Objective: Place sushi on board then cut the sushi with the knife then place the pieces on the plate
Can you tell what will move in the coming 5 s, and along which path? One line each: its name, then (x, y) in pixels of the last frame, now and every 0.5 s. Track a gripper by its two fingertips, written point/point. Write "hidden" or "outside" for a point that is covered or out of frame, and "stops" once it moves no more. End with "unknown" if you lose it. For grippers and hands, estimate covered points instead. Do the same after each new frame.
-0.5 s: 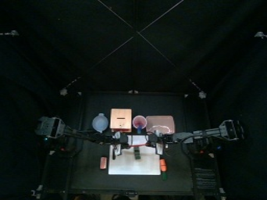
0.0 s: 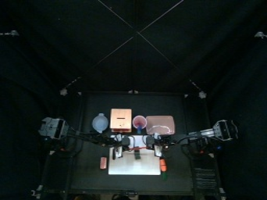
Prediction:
left gripper: (131, 152)/(131, 144) (131, 152)/(132, 144) (132, 152)/(133, 145) (133, 152)/(134, 145) (134, 151)/(134, 144) (134, 150)/(134, 144) (134, 151)/(134, 145) (134, 153)/(135, 147) stops

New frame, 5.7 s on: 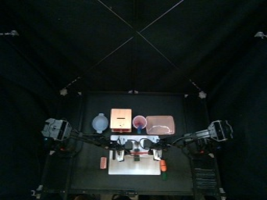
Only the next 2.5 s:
red toy knife: (141, 153) (142, 154) (142, 156) (142, 157) (141, 159) (141, 160)
left gripper: (134, 155)/(135, 150) (134, 157)/(135, 151) (133, 158)/(134, 152) (133, 159)/(134, 153) stops
right gripper: (148, 154)/(148, 152) (148, 155)/(148, 153) (148, 156)/(148, 154) (148, 157)/(147, 155) (147, 159)/(147, 157) (147, 161)/(146, 159)

